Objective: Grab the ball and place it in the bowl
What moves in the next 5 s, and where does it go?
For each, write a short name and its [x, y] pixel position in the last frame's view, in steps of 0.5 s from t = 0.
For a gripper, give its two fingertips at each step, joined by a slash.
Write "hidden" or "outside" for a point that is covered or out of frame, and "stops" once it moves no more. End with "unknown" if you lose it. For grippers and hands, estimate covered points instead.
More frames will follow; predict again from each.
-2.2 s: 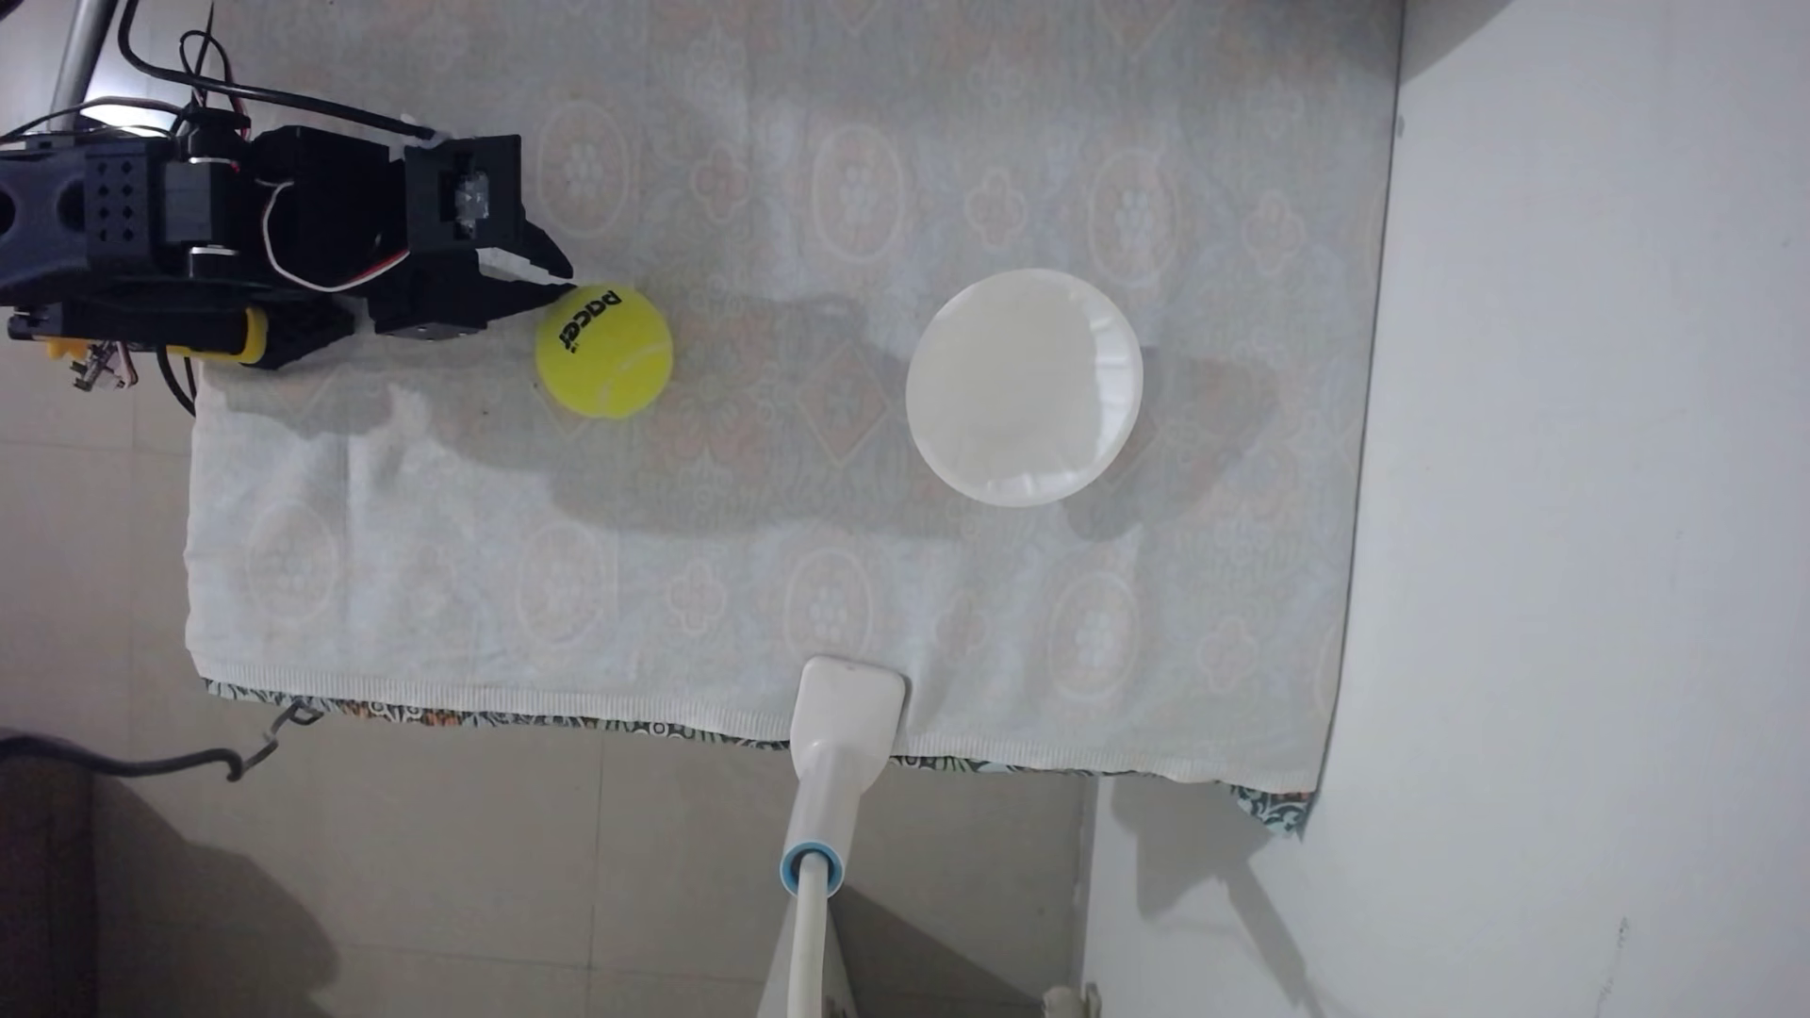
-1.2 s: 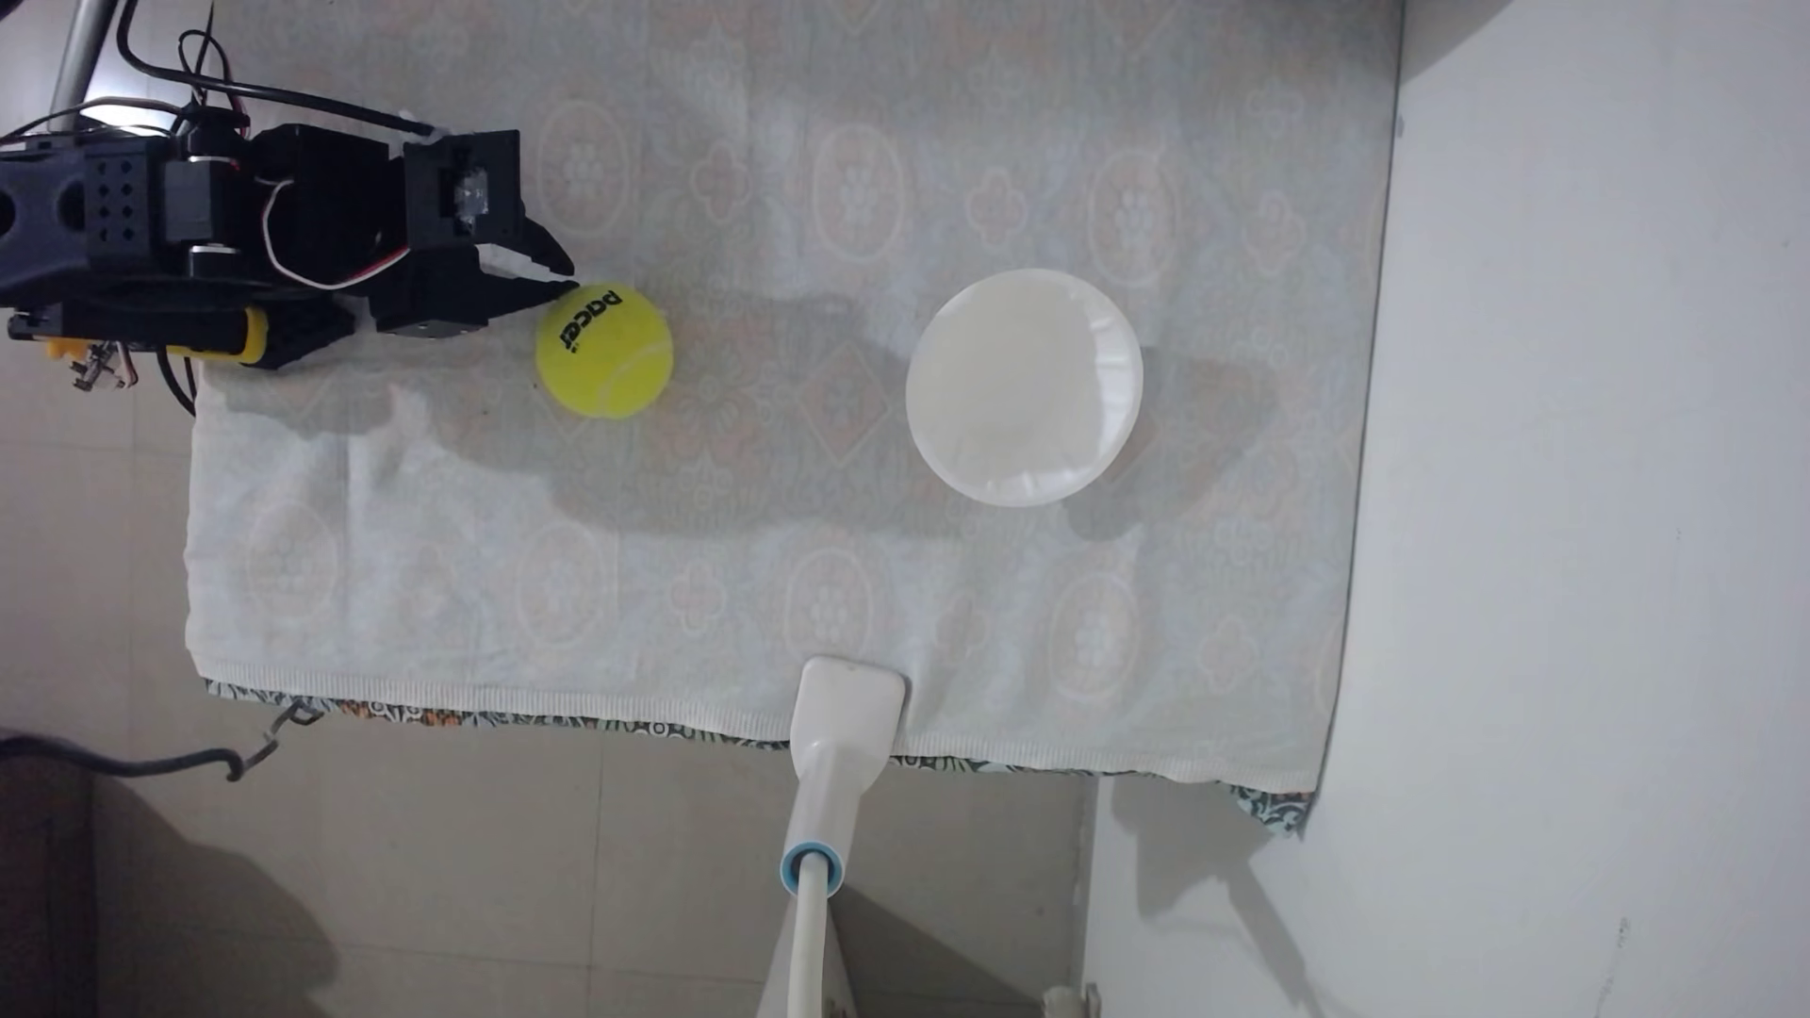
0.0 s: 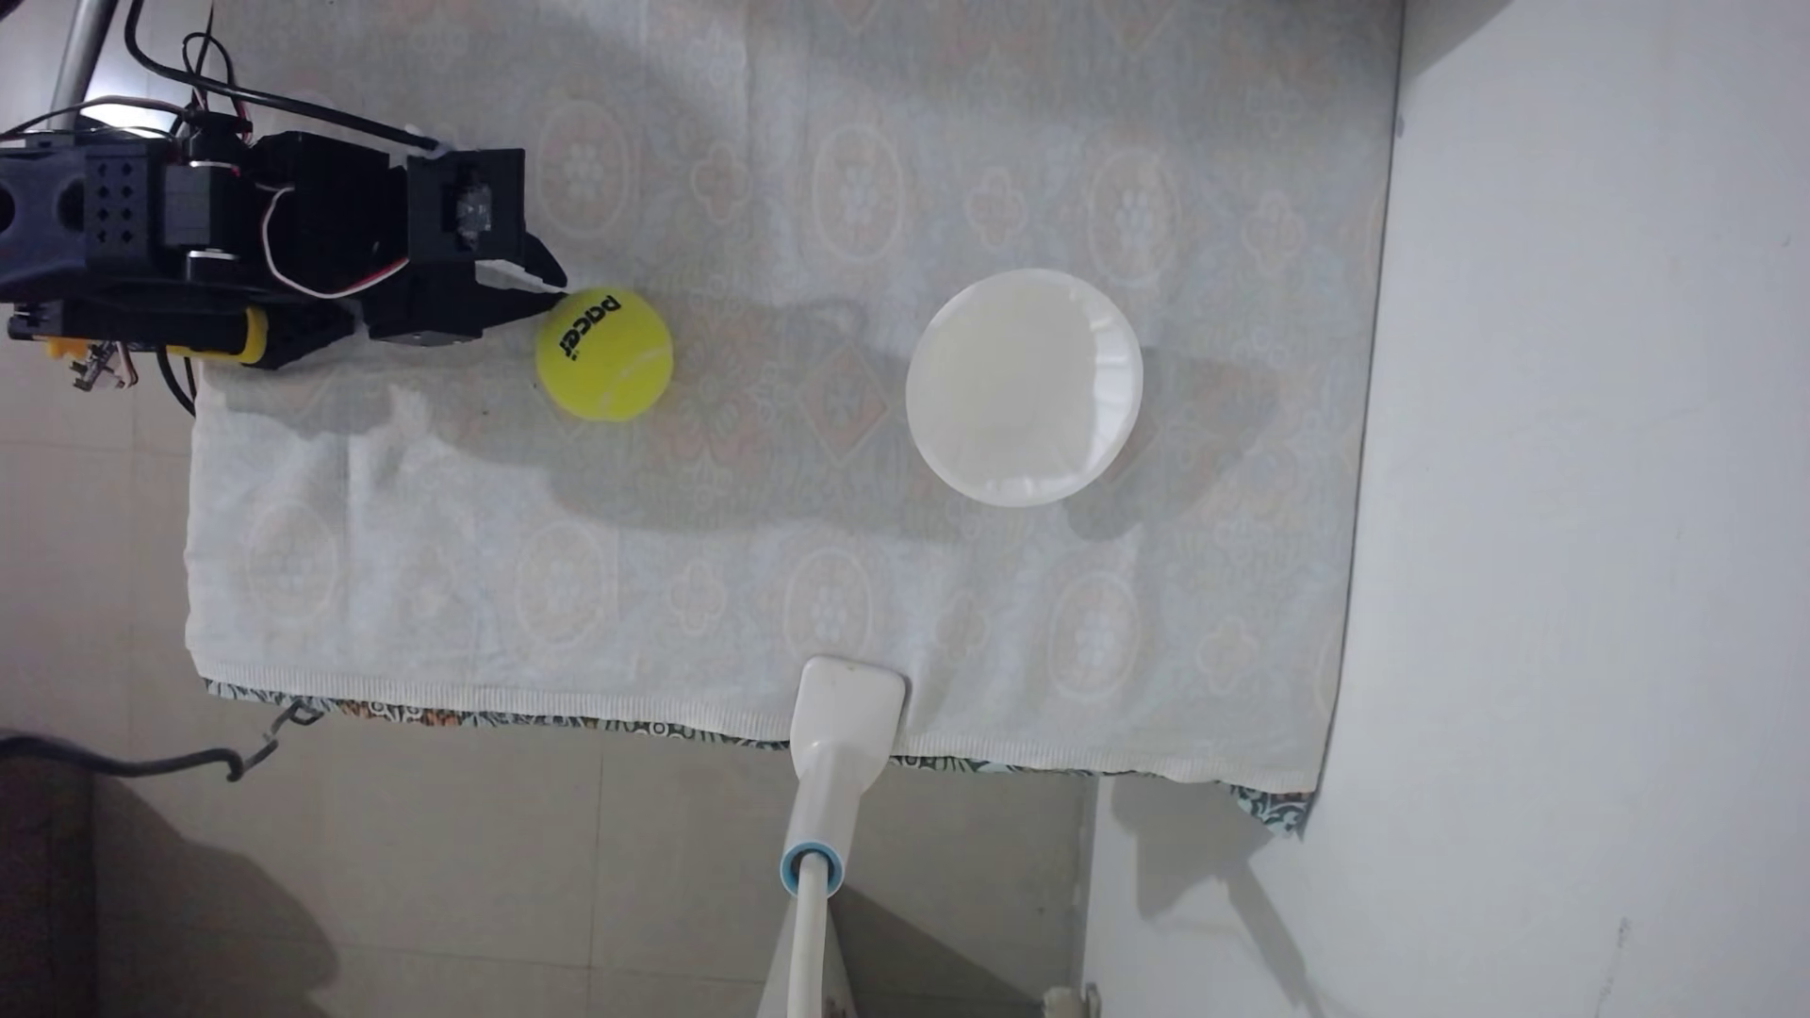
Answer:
black robot gripper: [566, 283]/[566, 297] [553, 283]/[557, 300] [541, 297]/[549, 314] [520, 296]/[526, 313] [521, 278]/[519, 326] [536, 236]/[519, 359] [528, 183]/[510, 380] [546, 197]/[520, 407] [572, 230]/[540, 427] [597, 263]/[560, 444] [631, 280]/[583, 450]

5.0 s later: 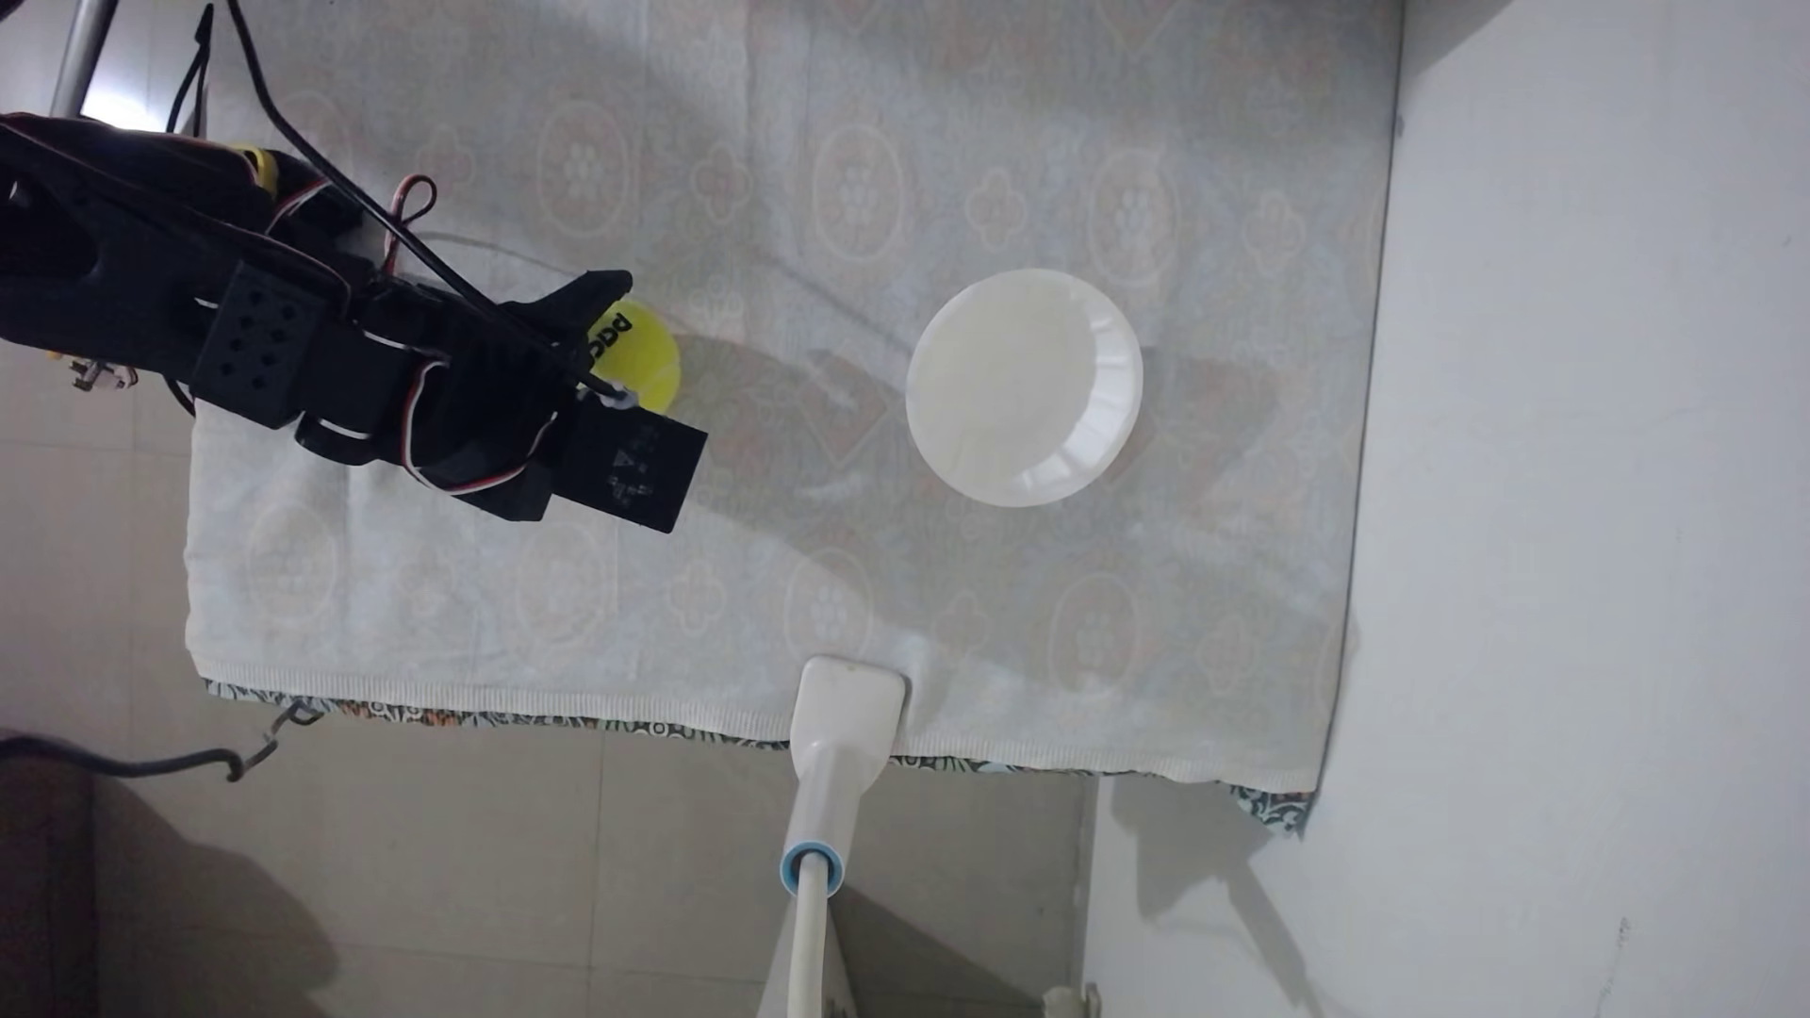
yellow tennis ball: [611, 368] [611, 374] [611, 385] [609, 381] [606, 371] [608, 359] [637, 374] [699, 422] [713, 453] [687, 455] [679, 455]
black robot gripper: [631, 280]/[583, 450] [633, 296]/[585, 452] [626, 311]/[587, 451] [620, 307]/[586, 447] [608, 289]/[578, 439] [585, 263]/[566, 427] [599, 303]/[583, 419] [609, 368]/[598, 413] [605, 346]/[590, 416] [603, 272]/[574, 432] [621, 290]/[557, 495]

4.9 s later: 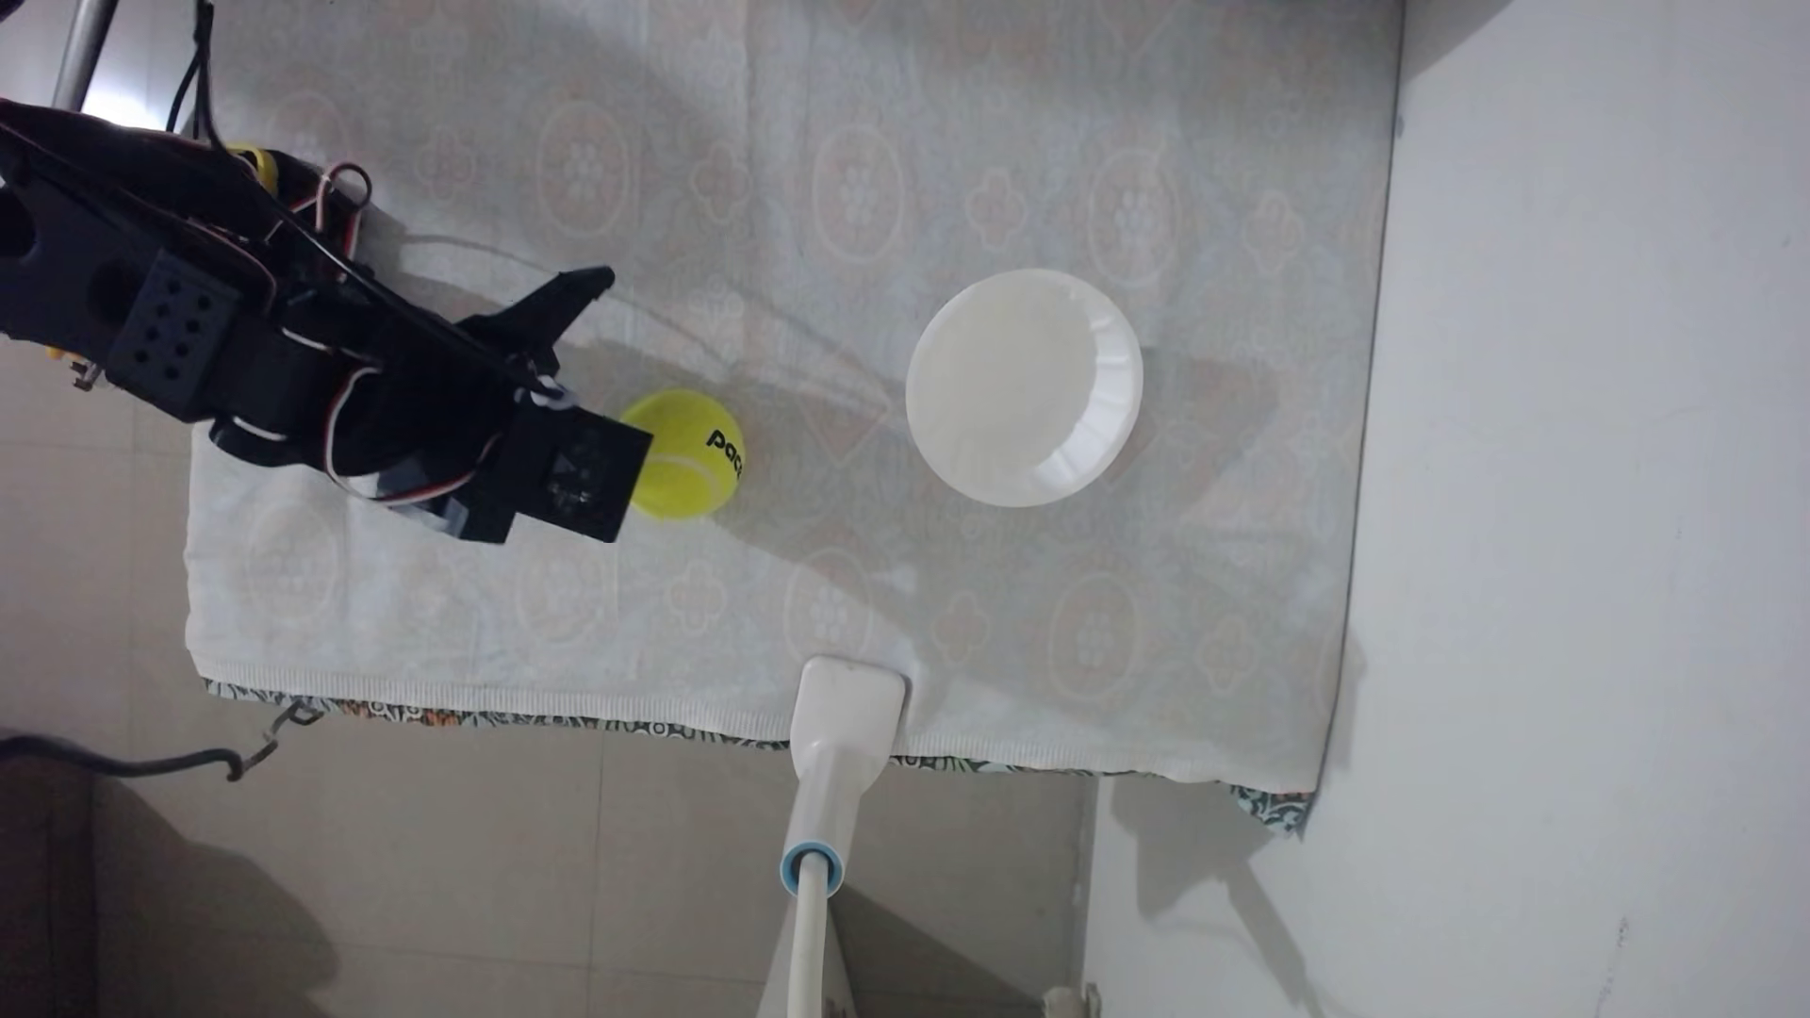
yellow tennis ball: [679, 455] [679, 455] [678, 455] [676, 455] [671, 458] [652, 471] stops
black robot gripper: [611, 274]/[549, 481] [677, 349]/[592, 547] [743, 414]/[632, 600] [760, 436]/[654, 606] [755, 431]/[669, 576] [741, 496]/[675, 571] [730, 478]/[663, 564] [713, 389]/[620, 547] [688, 383]/[611, 542] stops

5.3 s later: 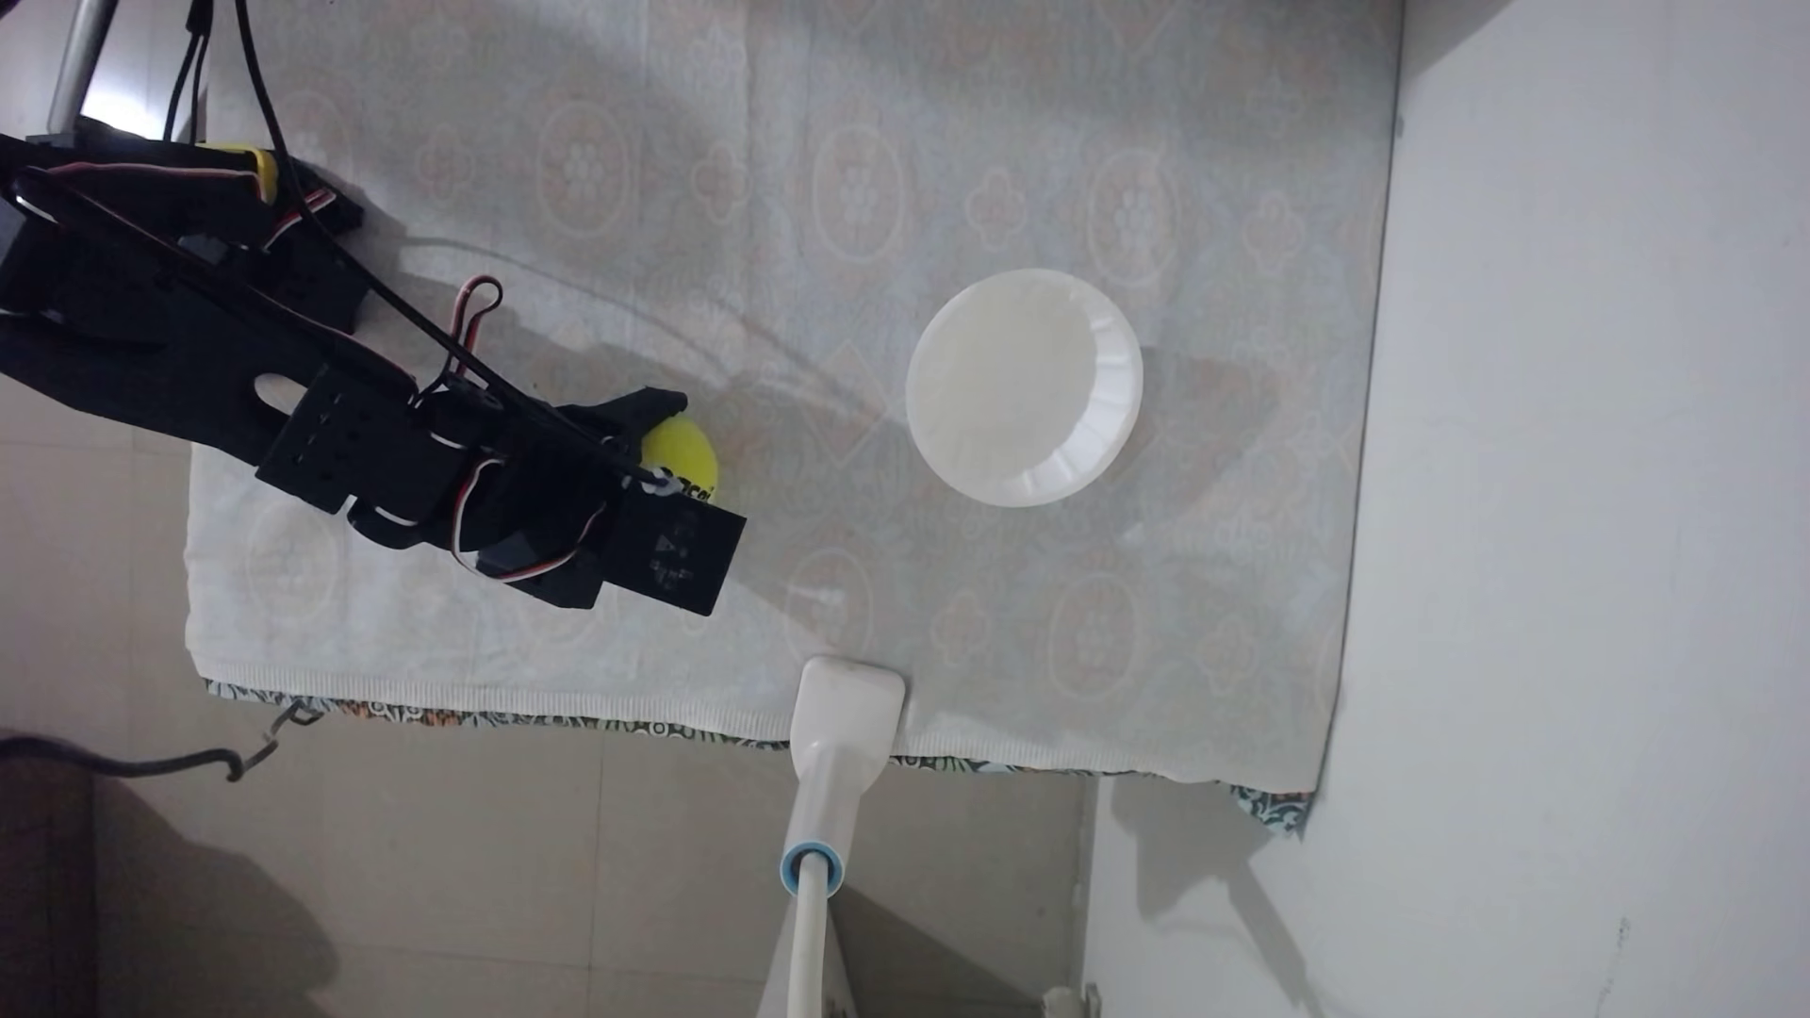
yellow tennis ball: [653, 478] [648, 458] [633, 430] [690, 343] [778, 327] [906, 317] [995, 345] [1015, 393] [1007, 368] [979, 344] [950, 324]
white bowl: [1024, 387] [1024, 387] [1024, 387] [1024, 387] [1024, 387] [1024, 387] [1024, 387] [1024, 387] [1018, 381] [992, 351] [963, 327]
black robot gripper: [687, 401]/[628, 543] [679, 387]/[628, 526] [662, 353]/[622, 501] [711, 255]/[695, 430] [807, 230]/[791, 420] [933, 218]/[916, 410] [1021, 254]/[995, 430] [1044, 314]/[1007, 467] [1034, 282]/[1004, 444] [1017, 222]/[990, 432] [998, 145]/[994, 407]

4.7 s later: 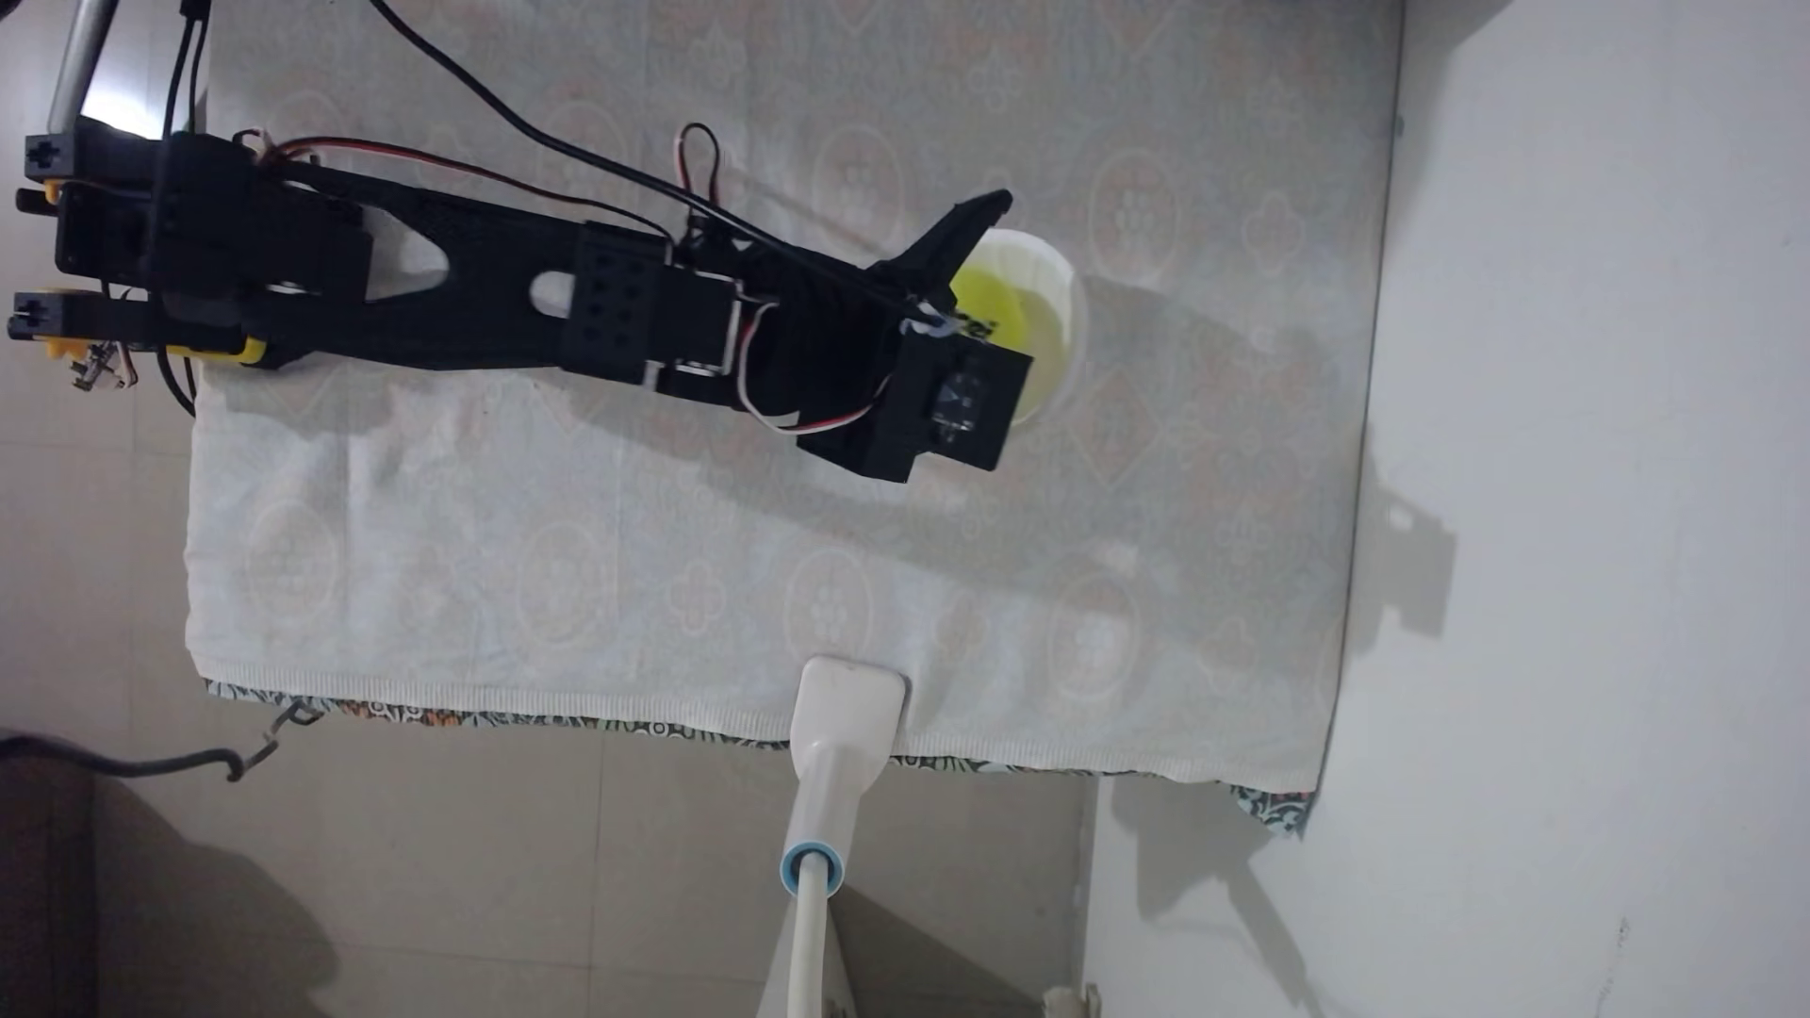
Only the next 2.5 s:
white bowl: [981, 339] [950, 320] stops
black robot gripper: [1010, 198]/[984, 427] [990, 110]/[1001, 393] [857, 17]/[879, 325] [695, 15]/[725, 232] [639, 96]/[652, 255] [616, 184]/[622, 257]

